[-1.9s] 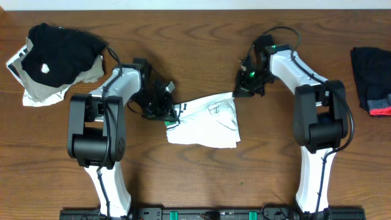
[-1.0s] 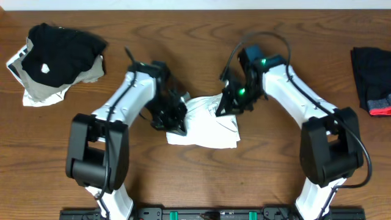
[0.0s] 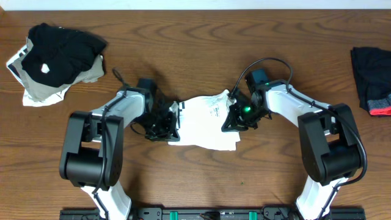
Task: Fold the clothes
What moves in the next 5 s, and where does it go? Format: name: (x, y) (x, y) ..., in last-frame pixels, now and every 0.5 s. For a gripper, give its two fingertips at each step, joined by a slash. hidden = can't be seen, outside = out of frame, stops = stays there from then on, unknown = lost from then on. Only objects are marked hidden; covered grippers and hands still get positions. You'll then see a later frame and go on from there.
white shirt with green print: (203, 122) (203, 122) (203, 122) (203, 122) (203, 123) (203, 124) (209, 124) (218, 122) (228, 120) (231, 120) (234, 119)
robot's left gripper: (178, 140)/(178, 140) (168, 143)/(168, 143) (161, 130)/(161, 130) (176, 111)/(177, 111) (184, 119)/(184, 119) (180, 120)/(181, 120) (172, 120)/(172, 120) (166, 120)/(167, 119) (164, 120)/(165, 120) (162, 117)/(174, 112) (184, 110)/(204, 109)
robot's right gripper: (224, 130)/(224, 130) (239, 128)/(239, 128) (246, 103)/(251, 104) (211, 98)/(212, 99) (206, 113)/(207, 114) (215, 117)/(217, 118) (218, 118)/(220, 118) (231, 114)/(233, 115) (245, 115)/(247, 115) (260, 102)/(287, 102) (274, 98)/(307, 100)

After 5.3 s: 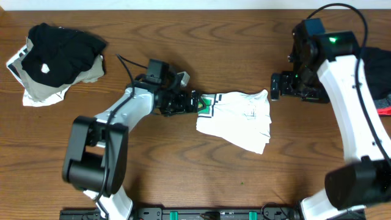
white shirt with green print: (236, 119) (236, 119) (238, 117) (228, 104) (188, 62) (134, 45) (79, 29) (67, 37) (54, 48) (49, 54) (50, 54)
robot's left gripper: (185, 109)/(206, 107) (198, 114)/(219, 108) (212, 115)/(213, 115) (204, 95)/(205, 94) (161, 51)/(162, 51) (97, 20)/(98, 20) (55, 27)/(56, 26) (40, 41)/(41, 40) (25, 69)/(26, 68) (23, 81)/(36, 65) (2, 65)/(18, 44)
robot's right gripper: (274, 98)/(308, 101) (280, 99)/(316, 104) (280, 101)/(316, 106) (278, 110)/(314, 114) (277, 121)/(312, 125) (277, 122)/(312, 128) (277, 123)/(312, 130) (277, 123)/(312, 130) (277, 122)/(312, 129) (277, 121)/(312, 128) (276, 119)/(311, 125)

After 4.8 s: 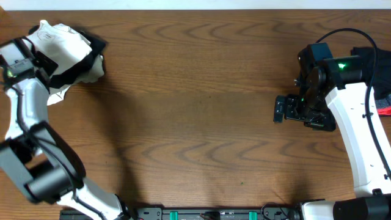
robot's left gripper: (24, 82)/(41, 63) outside (5, 52)/(26, 34) (12, 57)/(37, 40) (5, 18)/outside (41, 47)/(64, 32) (24, 23)/(49, 5) (8, 46)/(31, 27) (12, 53)/(35, 34) (16, 21)/(42, 2) (36, 44)/(59, 28)

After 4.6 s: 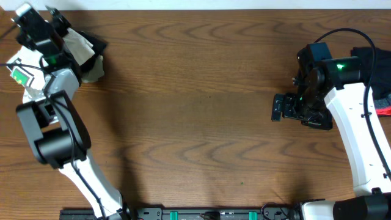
robot's left gripper: (24, 30)/(49, 12) (34, 39)/(57, 23) (11, 19)/outside (37, 55)/(85, 50) (82, 131)/(130, 144) (114, 145)/(153, 163) (118, 144)/(154, 159) stops
robot's right gripper: (274, 119)/(308, 126) (274, 118)/(308, 125) (274, 116)/(307, 123) (276, 118)/(307, 123) (306, 163)/(344, 161) (325, 194)/(369, 190) (331, 196)/(376, 197) (329, 202)/(374, 203) (329, 202)/(374, 203) (338, 196)/(386, 203) (329, 163)/(375, 168)

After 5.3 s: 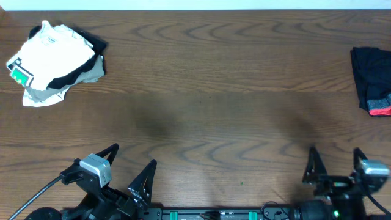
robot's left gripper: (119, 144)/(155, 160) (119, 144)/(155, 160) (119, 144)/(155, 160) (119, 144)/(155, 160) (119, 144)/(155, 160) (119, 144)/(155, 160) (119, 144)/(155, 160) (119, 144)/(155, 160) (119, 143)/(154, 158) (108, 125)/(139, 126) (105, 127)/(130, 119)
robot's right gripper: (314, 145)/(354, 148) (292, 129)/(327, 127) (285, 125)/(319, 121) (284, 119)/(319, 113) (283, 119)/(318, 113) (276, 125)/(308, 120) stops

